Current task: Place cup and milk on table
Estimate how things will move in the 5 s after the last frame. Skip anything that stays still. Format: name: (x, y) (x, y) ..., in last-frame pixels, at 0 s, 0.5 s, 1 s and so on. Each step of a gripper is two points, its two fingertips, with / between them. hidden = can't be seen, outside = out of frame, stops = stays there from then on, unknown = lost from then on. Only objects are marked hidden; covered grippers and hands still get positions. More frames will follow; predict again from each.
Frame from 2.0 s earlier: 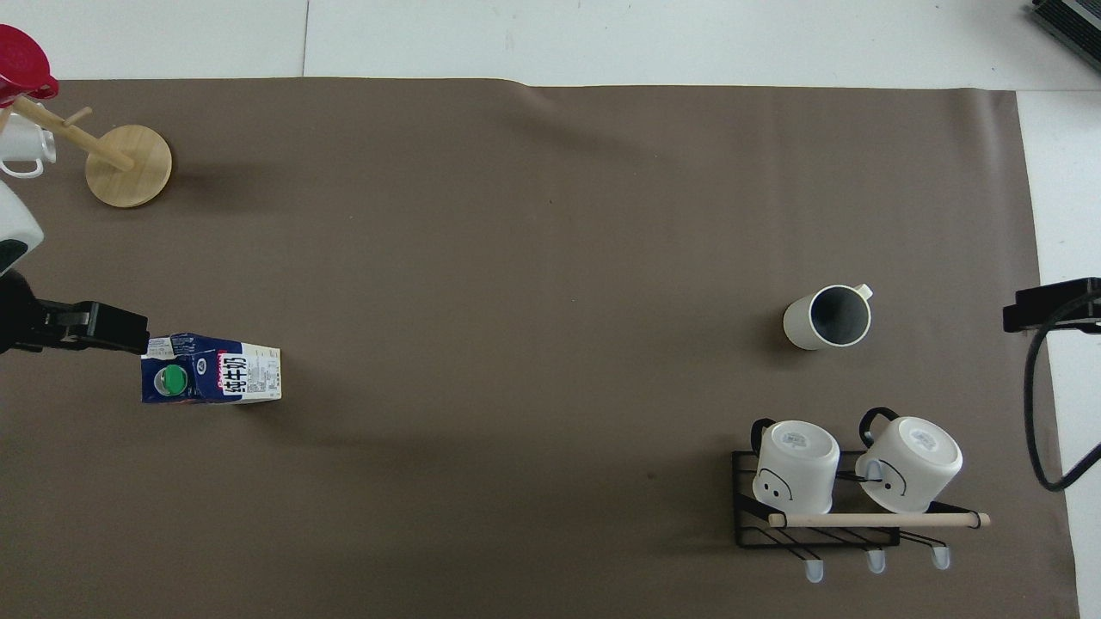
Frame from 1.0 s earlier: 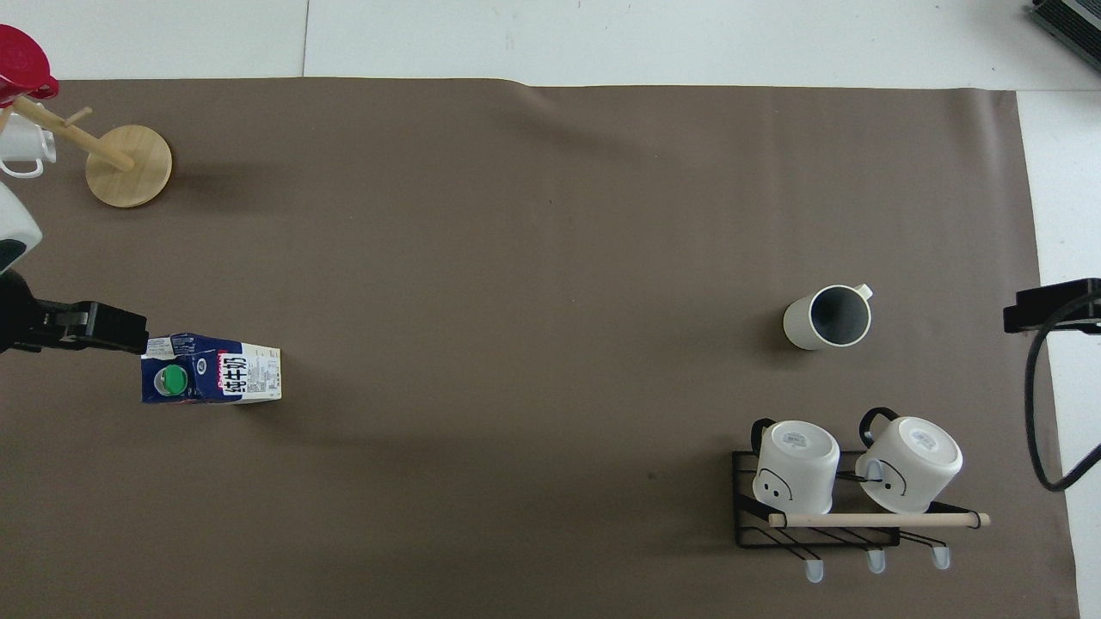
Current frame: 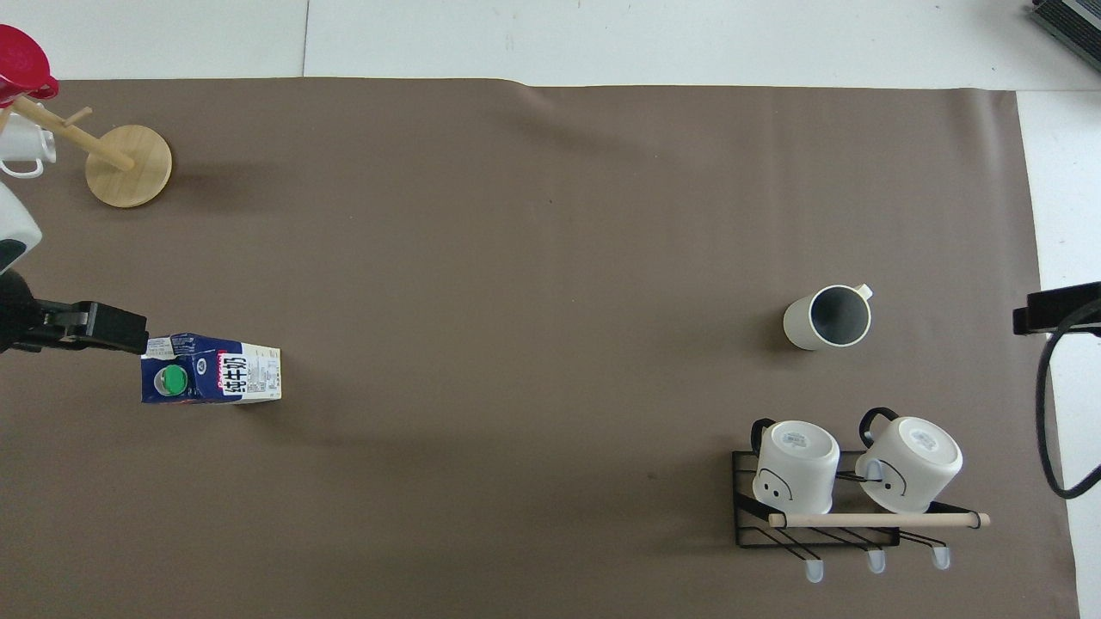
robot's right gripper: outside/(1024, 321) outside/(1015, 320) outside/(1014, 320) outside/(1014, 320) outside/(999, 323) (979, 296)/(889, 292) (883, 275)/(808, 266) (842, 301)/(777, 291) (843, 308)/(781, 297) (821, 307)/(792, 301) (802, 306)/(799, 305)

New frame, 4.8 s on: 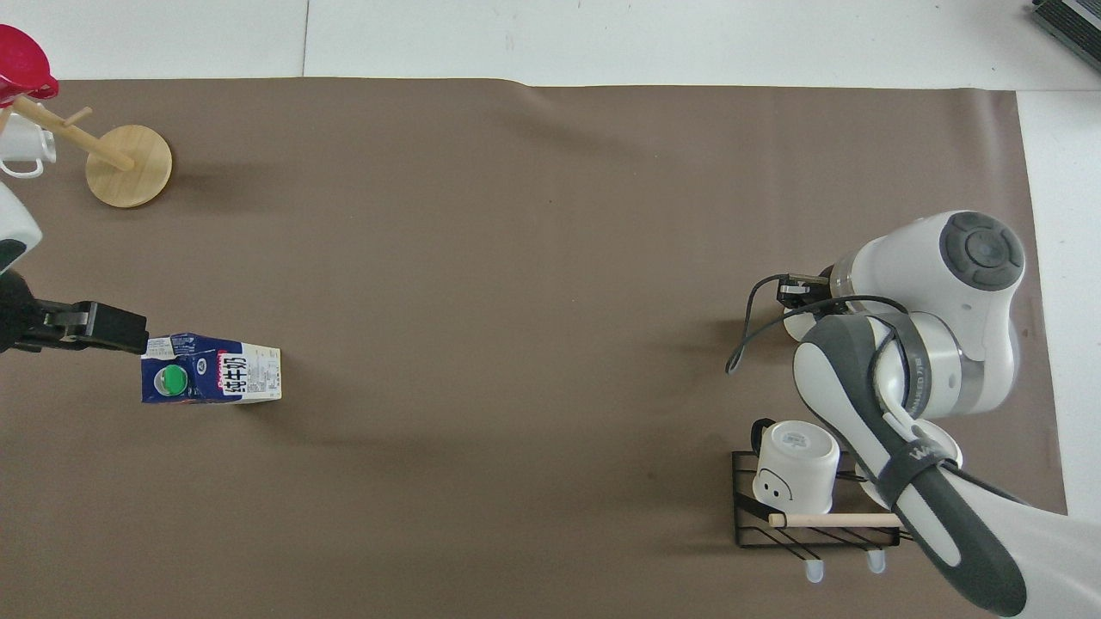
white cup with dark interior: (828, 316) (826, 312) (804, 301) (739, 309) (665, 335) hidden hidden hidden hidden hidden hidden
robot's left gripper: (135, 340)/(36, 340) (135, 340)/(36, 340) (135, 340)/(36, 340) (135, 340)/(36, 340) (136, 340)/(37, 339) (140, 340)/(41, 339) (143, 344)/(45, 342) (146, 359)/(52, 360) (162, 355)/(72, 356) (179, 348)/(94, 349) (195, 355)/(114, 356)
robot's right gripper: (803, 306)/(797, 305) (801, 305)/(798, 304) (792, 282)/(789, 280) (719, 288)/(716, 286) (640, 320)/(638, 318) (587, 341)/(584, 339) (575, 348)/(573, 346) (576, 356)/(573, 354) (579, 361)/(576, 360) (577, 362)/(575, 360) (593, 370)/(558, 351)

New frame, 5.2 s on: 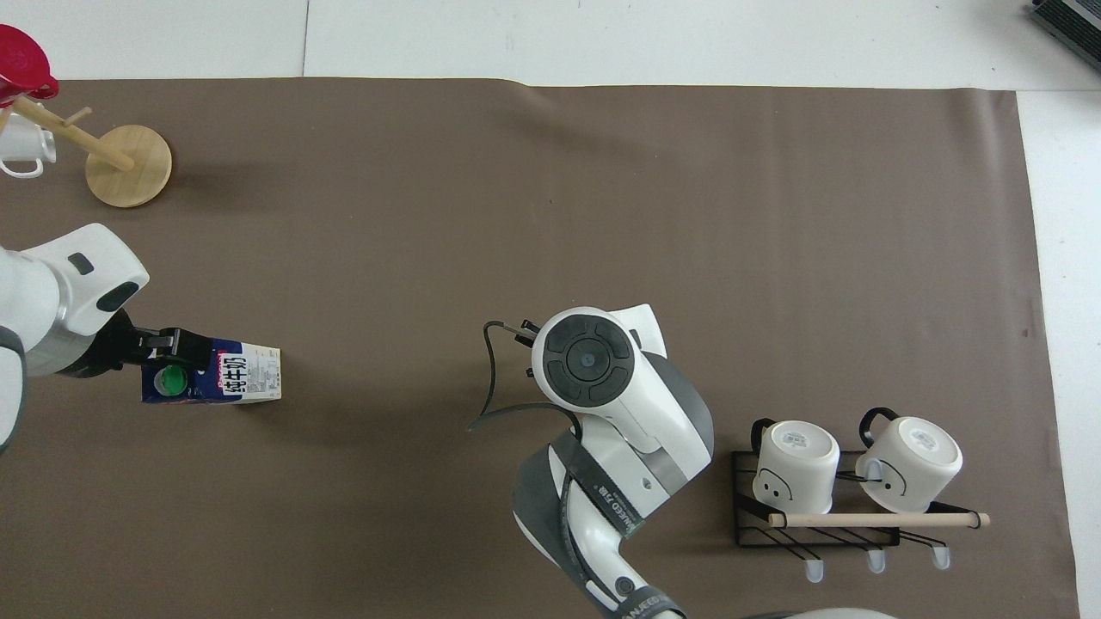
blue and white milk carton: (212, 370) (212, 370) (212, 370) (212, 370) (212, 370) (212, 367) (246, 361) (342, 361) (404, 360) (458, 366) (485, 374)
robot's left gripper: (200, 358)/(119, 358) (214, 360)/(137, 360) (214, 360)/(137, 360) (211, 361)/(146, 361) (206, 362)/(156, 362) (203, 361)/(159, 361) (233, 353)/(189, 355) (350, 357)/(305, 361) (394, 349)/(354, 352) (469, 355)/(430, 360) (497, 368)/(457, 374)
robot's right gripper: (600, 369)/(548, 343) (650, 339)/(582, 314) (767, 314)/(692, 295) (936, 305)/(852, 293) (1033, 330)/(948, 318) (1099, 321)/(1002, 307) outside/(1064, 307) outside/(1032, 300) outside/(999, 304) outside/(1006, 304) outside/(1009, 305)

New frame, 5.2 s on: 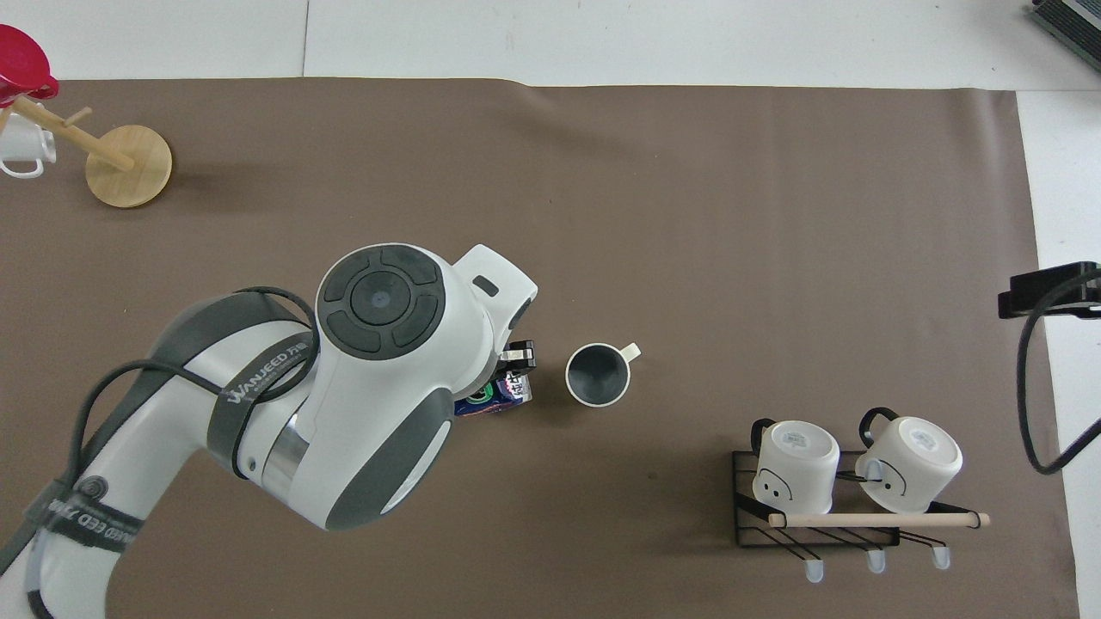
robot's left gripper: (495, 367)/(456, 372) (496, 360)/(457, 365) (509, 361)/(460, 367) (524, 355)/(450, 365) (471, 346)/(385, 361) (268, 335)/(166, 342) (182, 330)/(77, 331) (126, 317)/(19, 325) (123, 309)/(18, 318) (137, 327)/(33, 332) (140, 330)/(36, 334)

